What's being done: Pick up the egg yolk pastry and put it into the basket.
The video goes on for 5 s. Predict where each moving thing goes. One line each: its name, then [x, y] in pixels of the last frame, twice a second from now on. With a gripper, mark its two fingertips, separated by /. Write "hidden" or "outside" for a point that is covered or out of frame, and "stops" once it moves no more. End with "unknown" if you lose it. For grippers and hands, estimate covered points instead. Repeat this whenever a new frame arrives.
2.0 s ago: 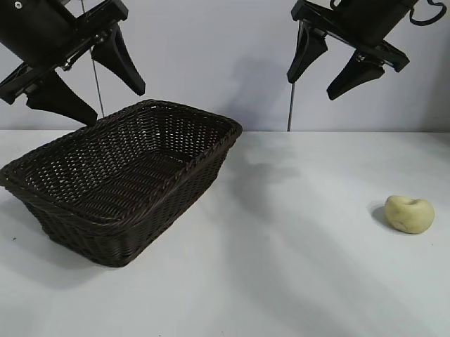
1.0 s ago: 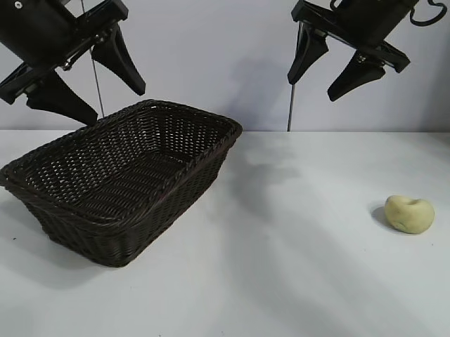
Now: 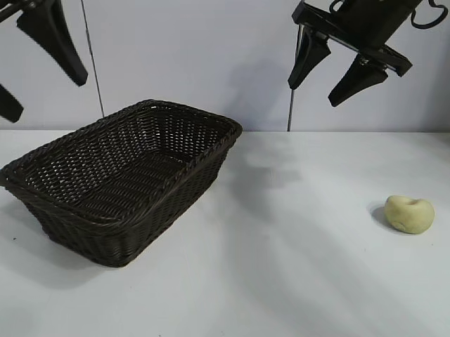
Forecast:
dark wicker basket: [122, 181] [122, 181] [122, 181] [122, 181] [122, 181] [140, 182] [161, 180] [183, 190] [194, 197] [200, 199] [203, 199]
robot's left gripper: [35, 124]/[80, 102] [22, 151]/[67, 121] outside/[36, 153] [21, 228]/[62, 200] [38, 245]/[61, 227] [47, 240]/[54, 234] [56, 206]/[65, 202] [94, 180]/[101, 178] [110, 190]/[116, 188] [119, 198]/[128, 195] [106, 191]/[140, 182]

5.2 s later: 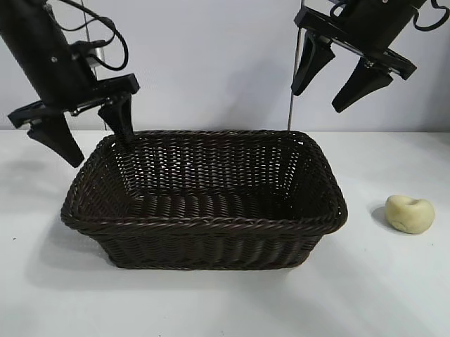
pale yellow egg yolk pastry: [409, 214] [409, 214] [409, 214] [409, 214] [409, 214] [409, 214] [409, 214] [409, 214] [407, 196] [405, 158] [405, 119]
robot's left gripper: [96, 173]/[131, 165] [56, 109]/[95, 100] [97, 122]/[134, 100] [116, 132]/[151, 108] stops
robot's right gripper: [298, 104]/[325, 116] [299, 106]/[326, 118] [299, 106]/[327, 118] [299, 106]/[327, 118] [307, 111]/[335, 122] [389, 119]/[421, 129] [412, 181]/[447, 189] [404, 204]/[438, 212] [405, 223]/[423, 227] [410, 218]/[412, 219] [404, 123]/[406, 124]

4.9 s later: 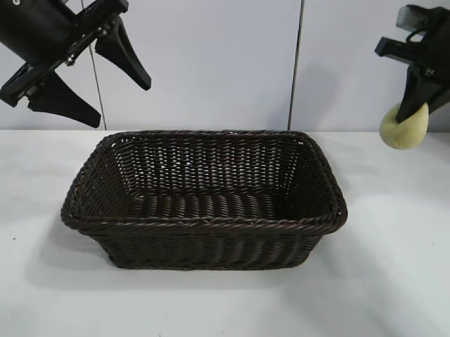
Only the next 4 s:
pale yellow egg yolk pastry: [404, 126] [367, 113] [292, 125] [243, 158] [239, 182] [237, 206] stops
robot's right gripper: [402, 134]/[404, 134] [369, 113]/[371, 114] [277, 127]/[279, 127] [237, 163]/[238, 164] [227, 176]/[244, 177] [228, 161]/[264, 166] [302, 114]/[336, 122] [310, 109]/[345, 118] [311, 110]/[345, 118]

